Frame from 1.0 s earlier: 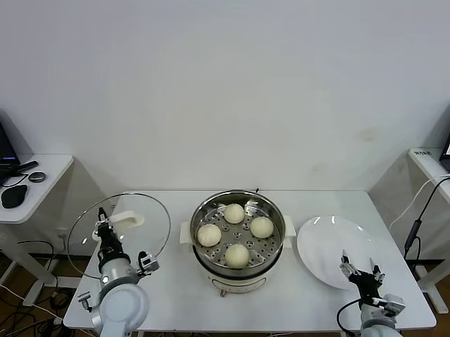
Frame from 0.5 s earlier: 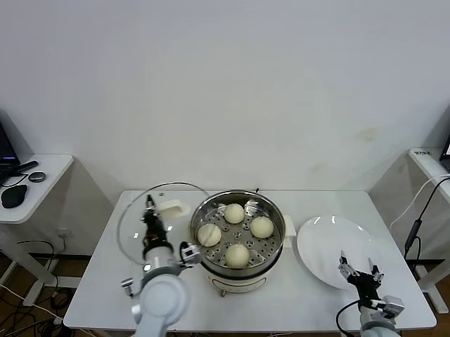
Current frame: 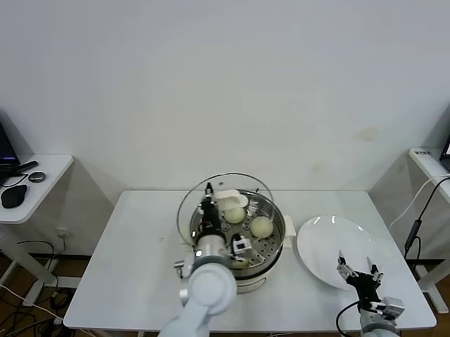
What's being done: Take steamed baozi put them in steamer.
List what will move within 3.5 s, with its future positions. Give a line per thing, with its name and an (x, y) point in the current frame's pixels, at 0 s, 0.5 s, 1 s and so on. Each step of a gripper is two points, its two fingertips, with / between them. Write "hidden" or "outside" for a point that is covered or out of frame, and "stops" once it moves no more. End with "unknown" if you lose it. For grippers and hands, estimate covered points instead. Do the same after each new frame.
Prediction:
glass lid with white handle: (226, 213) (234, 220) (239, 224) (237, 227) stops
robot's left gripper: (209, 184)/(210, 186) (229, 189)/(230, 192) (229, 194)/(229, 196) (229, 197)/(229, 200) (229, 199)/(229, 201) (235, 200)/(237, 213) (213, 201)/(226, 223) (152, 218)/(182, 235)
robot's right gripper: (371, 257)/(345, 250) (369, 255)/(342, 248) (367, 255)/(340, 248) (365, 256)/(339, 249) (364, 257)/(338, 250) (365, 256)/(338, 249) (362, 257)/(335, 252) (356, 263)/(327, 262)

